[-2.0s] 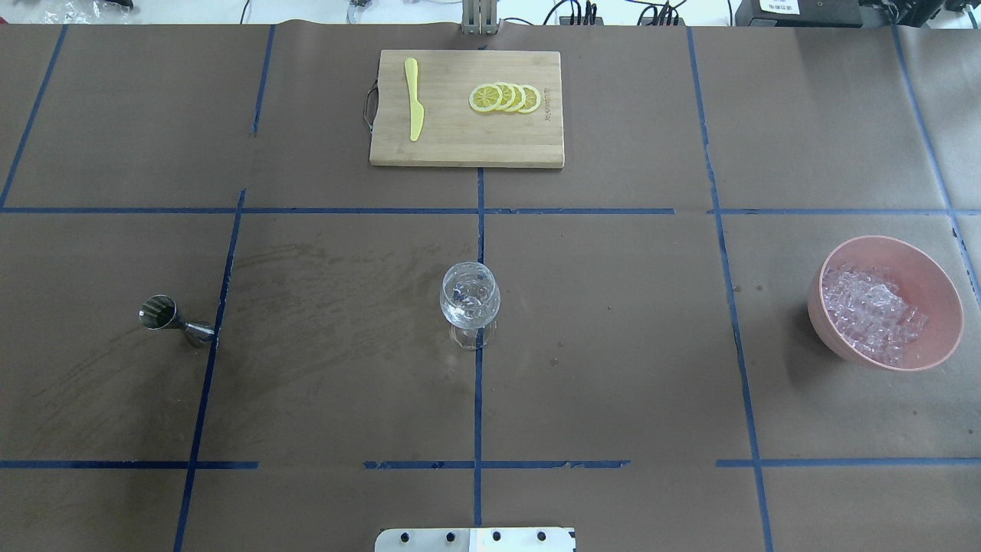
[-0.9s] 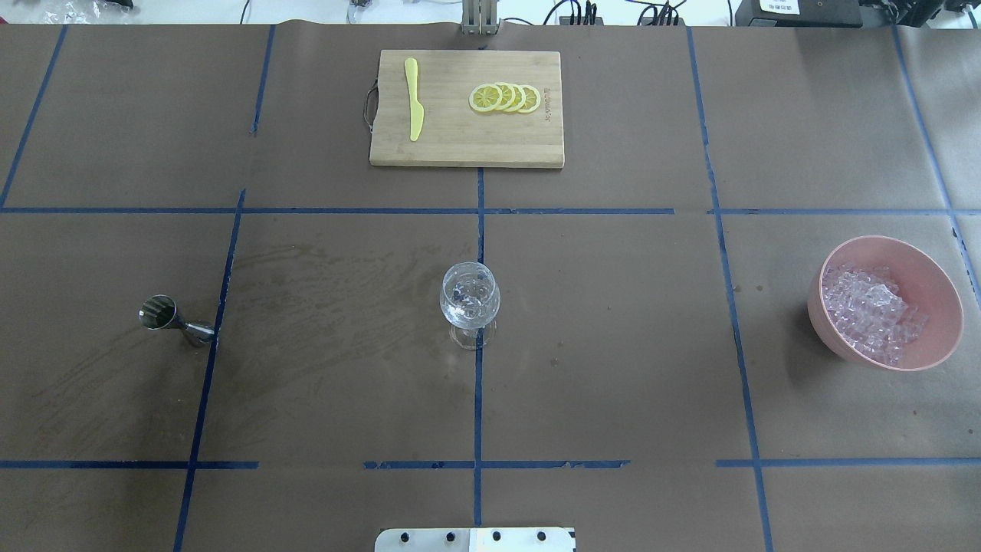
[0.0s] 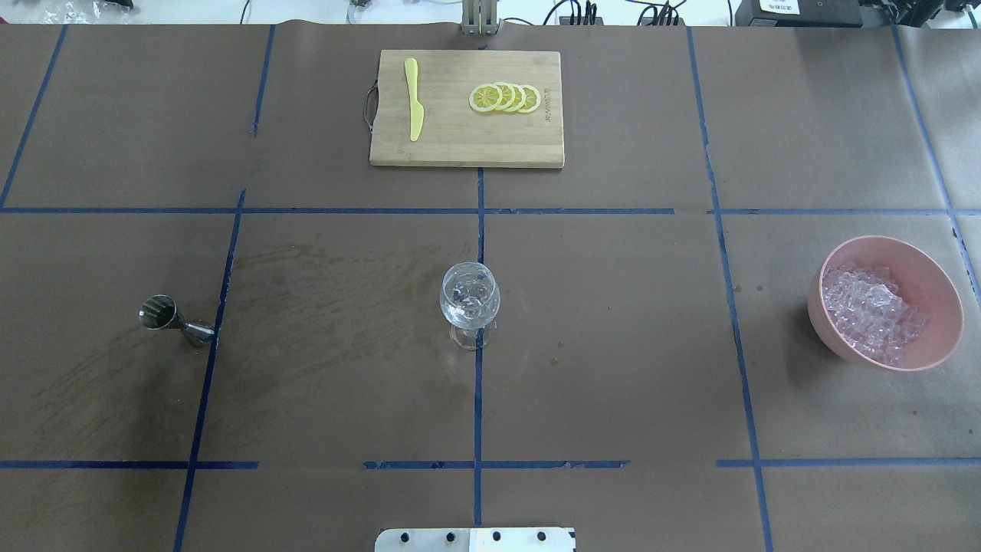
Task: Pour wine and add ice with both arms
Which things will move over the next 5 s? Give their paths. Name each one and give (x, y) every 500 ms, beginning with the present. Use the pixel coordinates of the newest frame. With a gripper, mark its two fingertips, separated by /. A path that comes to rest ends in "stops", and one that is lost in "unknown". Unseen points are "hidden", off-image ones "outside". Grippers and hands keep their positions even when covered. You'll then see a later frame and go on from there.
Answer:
robot's left gripper: outside outside outside (42, 159)/(99, 179) (111, 205)/(172, 220) (117, 241)/(182, 253) (127, 275)/(190, 285) (134, 293)/(196, 302) (138, 306)/(199, 315) (148, 309)/(207, 317) (164, 307)/(202, 312)

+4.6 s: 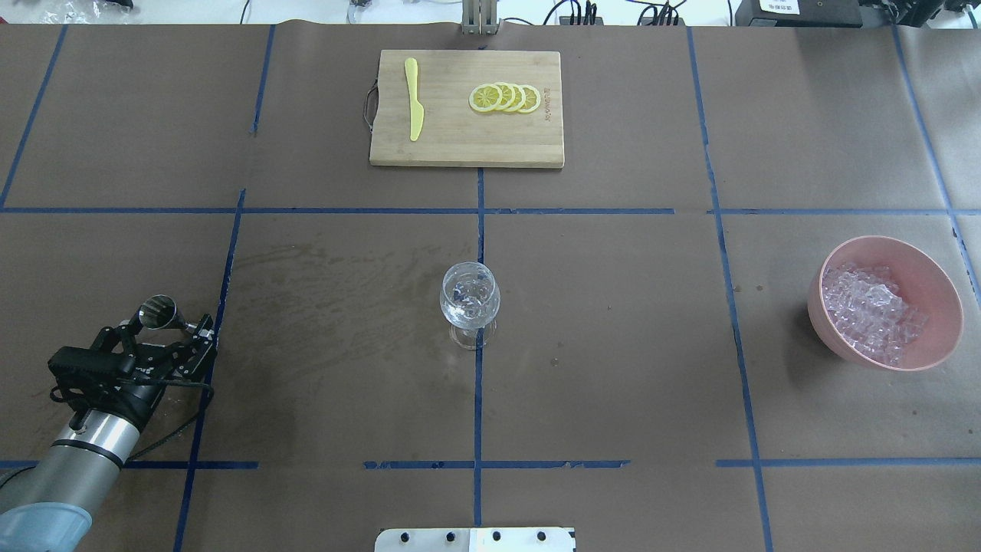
steel jigger: (175, 320) (175, 320) (175, 320) (175, 320) (175, 320) (175, 320) (176, 320) (177, 319) (176, 315) (183, 307) (211, 301)
robot's left gripper: (149, 309)/(208, 318) (167, 307)/(200, 312) (169, 313)/(203, 318) (166, 315)/(199, 320) (167, 315)/(198, 320) (170, 318)/(202, 323) (173, 319)/(204, 323) (184, 318)/(198, 320) (184, 312)/(197, 315) (189, 302)/(203, 307) (218, 297)/(231, 303)

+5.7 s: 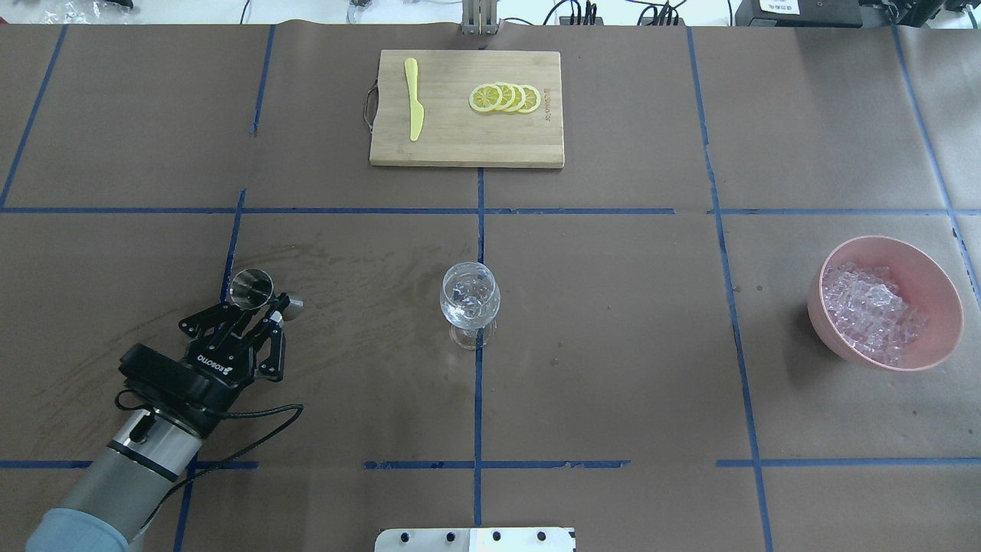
steel jigger: (262, 294) (314, 279) (363, 255) (392, 255) (420, 255) (416, 249) (417, 243) (419, 238) (420, 237) stops
robot's left gripper: (274, 288)/(288, 294) (324, 273)/(339, 281) (363, 252)/(377, 261) (384, 247)/(397, 258) (406, 243)/(417, 254) (406, 231)/(415, 243) (407, 224)/(414, 235) (414, 219)/(417, 230) (417, 217)/(417, 228) stops

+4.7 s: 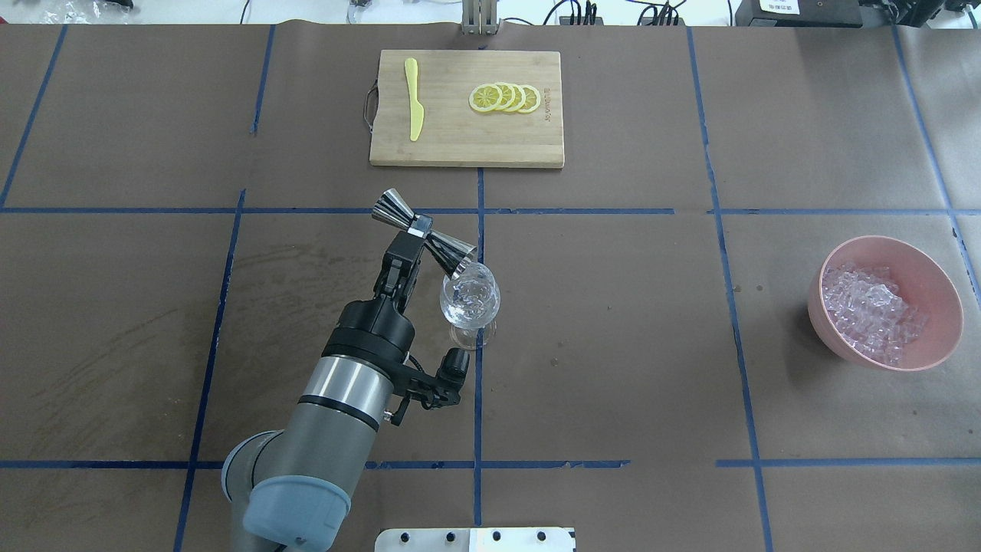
steel jigger: (425, 235) (418, 225) (396, 229) (380, 244) (350, 256) (297, 271) (243, 287) (204, 299) (187, 299) (173, 299) (169, 301)
robot's left gripper: (425, 217)/(423, 226) (417, 207)/(418, 217) (382, 208)/(392, 219) (378, 230)/(392, 241) (353, 248)/(368, 258) (313, 270)/(326, 279) (254, 288)/(267, 295) (216, 299)/(228, 304) (198, 299)/(210, 303) (180, 298)/(192, 301) (179, 298)/(191, 302)

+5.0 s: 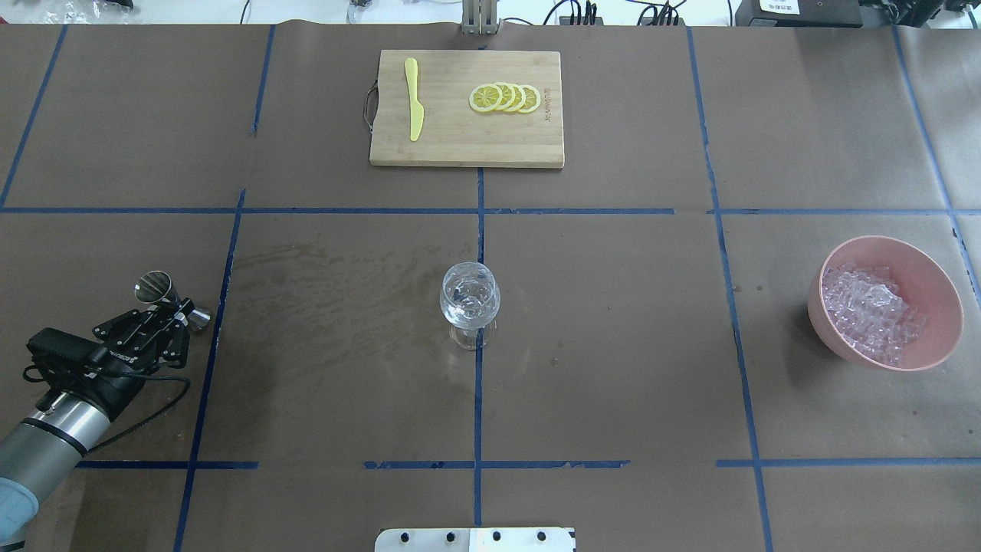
robot's left gripper: (179, 298)/(191, 302) (179, 300)/(192, 304) (181, 301)/(193, 305) (184, 300)/(197, 305) (176, 299)/(205, 308) (157, 290)/(210, 307) (141, 259)/(197, 277) (107, 189)/(166, 213) (44, 99)/(106, 131) outside outside

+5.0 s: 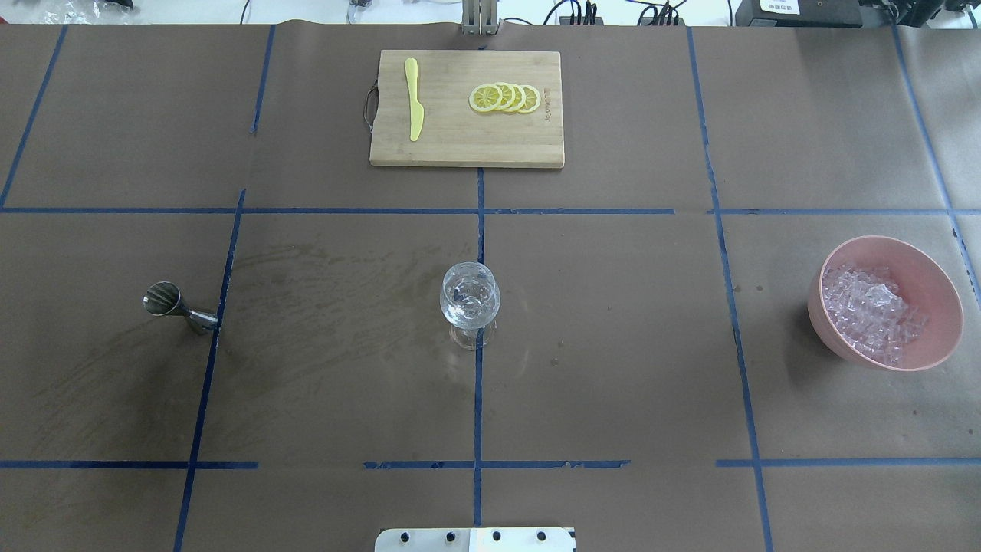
clear ice cube: (878, 297) (878, 297) hidden hidden hidden hidden hidden (870, 302) (864, 291) (793, 223) (672, 197)
robot's right gripper: outside outside (914, 224)/(974, 220) (860, 270)/(919, 263) (861, 298)/(908, 277) (866, 309)/(906, 282) (866, 310)/(901, 287) (868, 308)/(888, 295) (865, 293)/(876, 286) (801, 231)/(814, 226) (677, 191)/(693, 189)

